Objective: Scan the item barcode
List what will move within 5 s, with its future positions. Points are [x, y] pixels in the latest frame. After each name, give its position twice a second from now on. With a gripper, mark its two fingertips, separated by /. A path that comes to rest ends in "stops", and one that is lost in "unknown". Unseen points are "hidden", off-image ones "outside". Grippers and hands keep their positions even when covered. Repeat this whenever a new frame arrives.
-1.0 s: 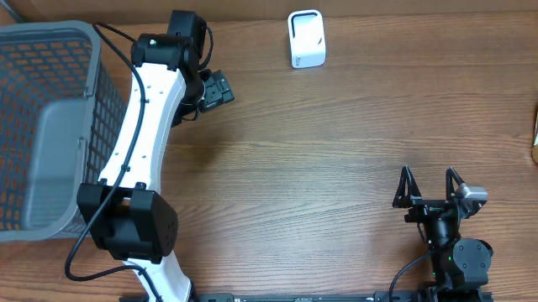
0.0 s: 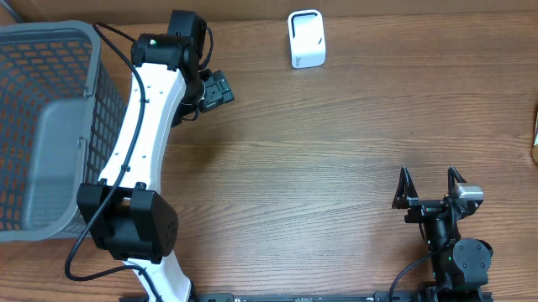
robot's left gripper: [181, 120]/[220, 101] [181, 120]/[220, 101] [181, 120]/[220, 101] [179, 120]/[219, 103] [173, 99]/[215, 85] [160, 155]/[205, 147] [146, 194]/[192, 186] [152, 188]/[197, 182] [152, 175]/[196, 170] [156, 180]/[199, 174] [145, 182]/[188, 174]

